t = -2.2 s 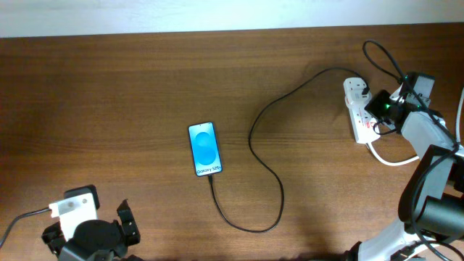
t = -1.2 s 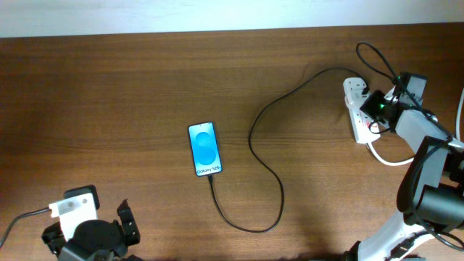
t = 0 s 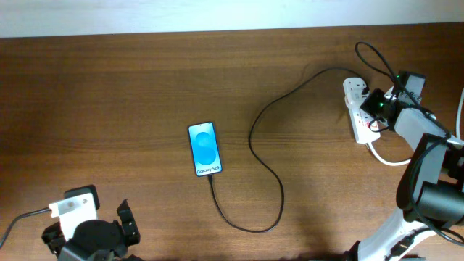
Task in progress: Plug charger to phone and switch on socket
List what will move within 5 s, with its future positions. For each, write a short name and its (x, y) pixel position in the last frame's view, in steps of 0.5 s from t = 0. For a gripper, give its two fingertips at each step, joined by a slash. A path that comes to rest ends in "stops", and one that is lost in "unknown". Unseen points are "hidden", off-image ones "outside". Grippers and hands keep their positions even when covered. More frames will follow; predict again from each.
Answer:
robot's right gripper: (370, 104)/(370, 104) (370, 106)/(370, 106) (375, 103)/(375, 103) (369, 105)/(369, 106) (370, 104)/(370, 104) (369, 104)/(369, 104) (368, 105)/(369, 105) (367, 105)/(367, 105) (403, 107)/(403, 107) (427, 146)/outside (443, 258)/outside

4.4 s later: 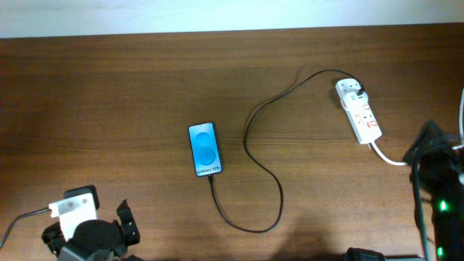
robot's left gripper: (76, 216)/(126, 204) (76, 217)/(126, 204) (76, 217)/(126, 204) (76, 217)/(126, 204) (76, 217)/(126, 204) (76, 217)/(125, 204) (117, 170)/(152, 163) (127, 164)/(166, 165) stops
robot's right gripper: (426, 121)/(461, 143) (422, 256)/outside (383, 161)/(422, 172) (351, 147)/(383, 153) (345, 152)/(376, 160) (345, 152)/(376, 160) (345, 152)/(376, 160) (345, 152)/(376, 160) (343, 153)/(379, 159) stops

